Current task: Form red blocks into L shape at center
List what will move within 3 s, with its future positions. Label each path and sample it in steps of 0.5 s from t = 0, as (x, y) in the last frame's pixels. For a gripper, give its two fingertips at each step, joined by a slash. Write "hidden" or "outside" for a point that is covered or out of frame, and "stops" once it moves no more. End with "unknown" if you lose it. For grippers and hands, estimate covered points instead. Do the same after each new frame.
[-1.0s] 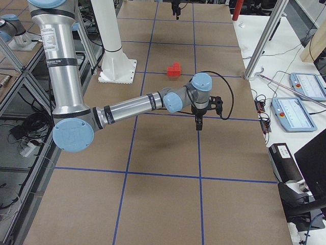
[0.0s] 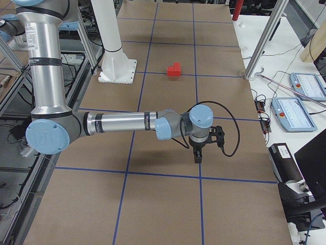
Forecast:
robot's right gripper: (195, 143)/(196, 160) (193, 147)/(194, 165) (193, 146)/(194, 163) (185, 146)/(185, 163) (181, 142)/(182, 159) (180, 147)/(180, 165) (180, 150)/(181, 168)

